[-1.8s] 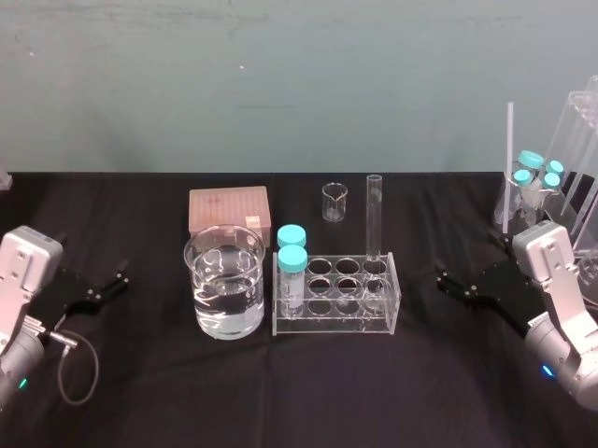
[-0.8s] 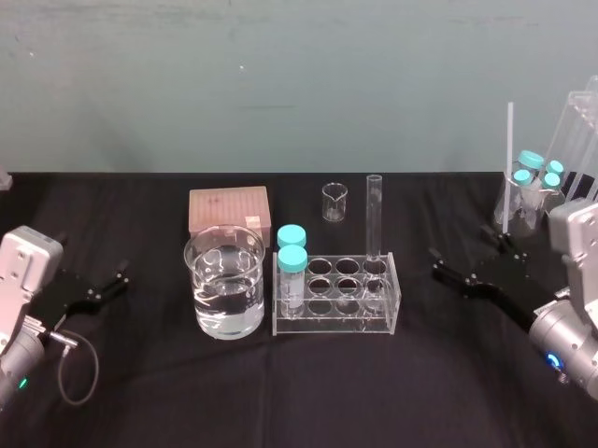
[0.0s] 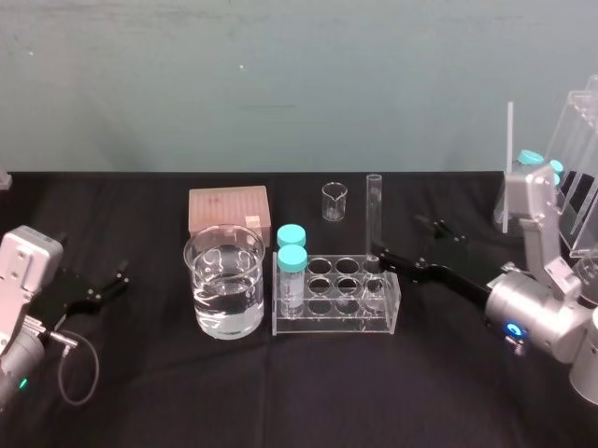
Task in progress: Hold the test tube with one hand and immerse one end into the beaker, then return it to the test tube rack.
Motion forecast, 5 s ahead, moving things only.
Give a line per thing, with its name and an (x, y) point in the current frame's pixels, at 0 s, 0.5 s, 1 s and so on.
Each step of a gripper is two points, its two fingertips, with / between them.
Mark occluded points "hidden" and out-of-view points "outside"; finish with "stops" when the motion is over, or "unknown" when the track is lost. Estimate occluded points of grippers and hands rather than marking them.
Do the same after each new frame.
glass test tube: (374, 234) (374, 234) (374, 234) (374, 234) (375, 234) (374, 233) (380, 216) (391, 188) (407, 161) (429, 147) (430, 151)
robot's right gripper: (370, 241)/(411, 220) (344, 222)/(383, 201) (337, 221)/(376, 199) (341, 217)/(373, 200) (351, 213)/(365, 205) (354, 211)/(363, 206) (349, 209)/(358, 203) (359, 189)/(368, 183) (389, 121)/(400, 115) (412, 117)/(424, 111) (410, 119)/(422, 114)

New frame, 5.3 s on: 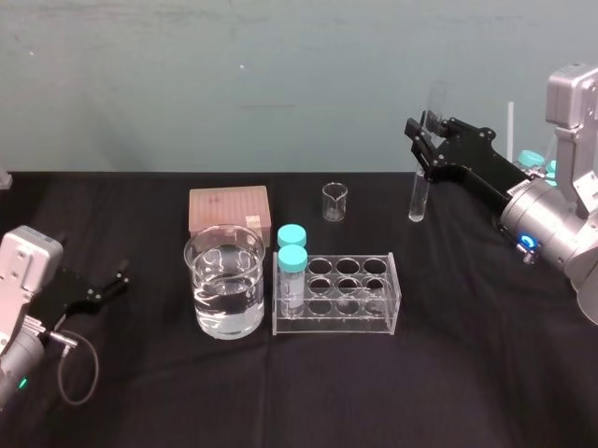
glass test tube: (427, 152) (426, 157) (402, 155) (333, 147) (244, 141) (231, 184) (226, 202) (223, 213) (224, 216) stops
robot's right gripper: (407, 121)/(419, 116) (406, 125)/(417, 120) (397, 131)/(408, 125) (299, 103)/(309, 95) (214, 115)/(223, 105) (200, 167)/(208, 157) (197, 180)/(204, 170) (194, 188)/(201, 179) (195, 193)/(202, 184) (197, 199)/(204, 190) (195, 201)/(202, 192)

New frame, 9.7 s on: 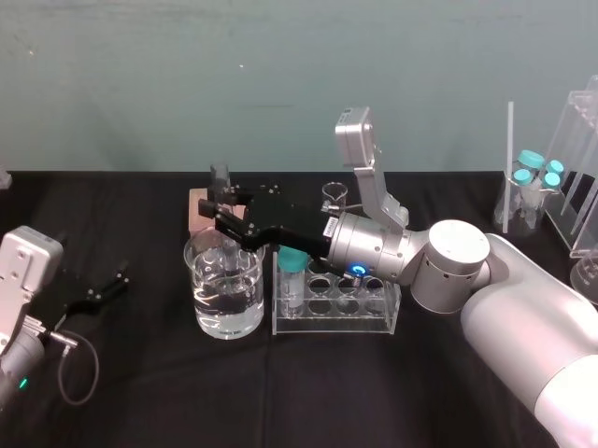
glass test tube: (226, 222) (225, 218) (230, 188) (289, 132) (357, 143) (399, 192) (396, 200) (390, 208) (384, 216) (380, 223) (379, 229)
robot's right gripper: (198, 203)/(204, 193) (196, 202)/(203, 193) (199, 166)/(206, 155) (256, 86)/(265, 76) (353, 113)/(364, 106) (382, 165)/(393, 159) (378, 169)/(389, 163) (372, 179)/(382, 174) (365, 186)/(375, 181) (361, 195)/(371, 190) (355, 203)/(365, 198)

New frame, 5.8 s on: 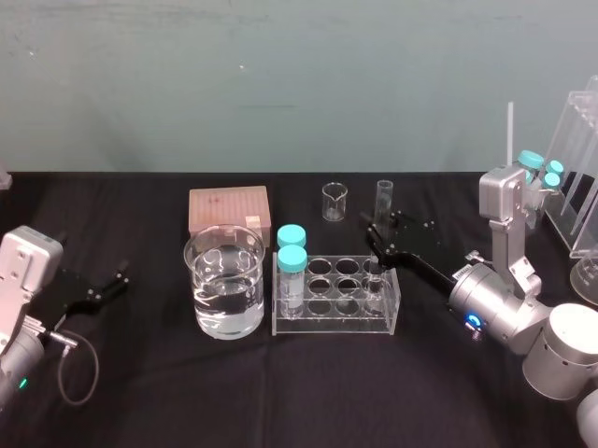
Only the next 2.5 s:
robot's right gripper: (360, 214)/(369, 209) (360, 214)/(370, 208) (349, 217)/(376, 203) (370, 176)/(415, 155) (449, 206)/(500, 197) (439, 236)/(488, 228)

